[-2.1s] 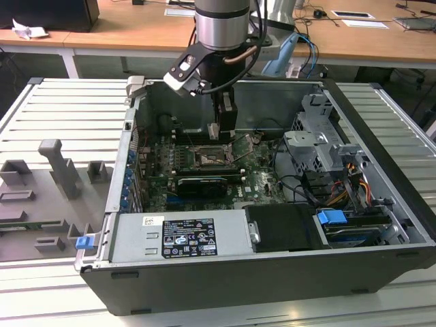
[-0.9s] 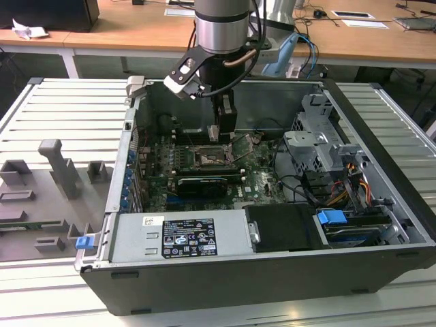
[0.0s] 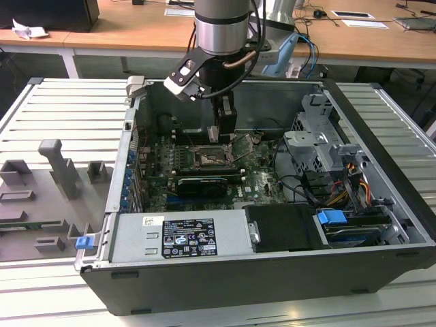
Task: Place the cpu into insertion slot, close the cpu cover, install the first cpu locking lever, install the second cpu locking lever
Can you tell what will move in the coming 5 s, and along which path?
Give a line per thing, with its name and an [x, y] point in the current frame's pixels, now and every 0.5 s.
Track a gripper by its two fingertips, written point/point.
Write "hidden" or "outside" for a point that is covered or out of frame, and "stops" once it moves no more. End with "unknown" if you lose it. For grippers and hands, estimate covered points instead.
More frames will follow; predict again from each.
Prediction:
silver square cpu: [221, 134] [221, 135] [221, 136] [221, 136] [221, 137] [221, 138] [221, 139] [220, 140] [220, 141] [219, 142] [219, 145]
gripper: [224, 145]/[220, 130] [224, 145]/[220, 131] [223, 146]/[220, 131] [223, 147]/[220, 132] [223, 147]/[220, 133] [223, 148]/[220, 134] [223, 149]/[220, 134] [223, 151]/[220, 136] [223, 151]/[219, 137] [222, 152]/[219, 138] [221, 155]/[219, 141]

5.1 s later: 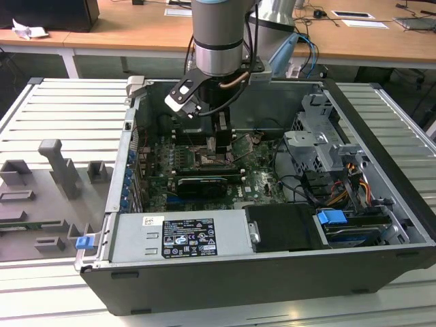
silver square cpu: [219, 145] [218, 146] [218, 147] [217, 147] [217, 148] [216, 149] [216, 150] [214, 151] [213, 153] stops
gripper: [221, 155]/[219, 141] [221, 156]/[218, 142] [221, 157]/[218, 142] [221, 157]/[218, 143] [221, 157]/[218, 143] [220, 158]/[217, 144] [216, 159]/[214, 145] [214, 162]/[212, 148] stops

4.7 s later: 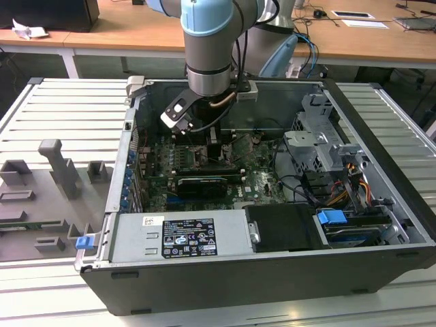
gripper: [213, 164]/[212, 151] [213, 165]/[212, 151] [214, 165]/[211, 150] [214, 164]/[212, 148] [213, 160]/[212, 152] [213, 156]/[213, 156] stops

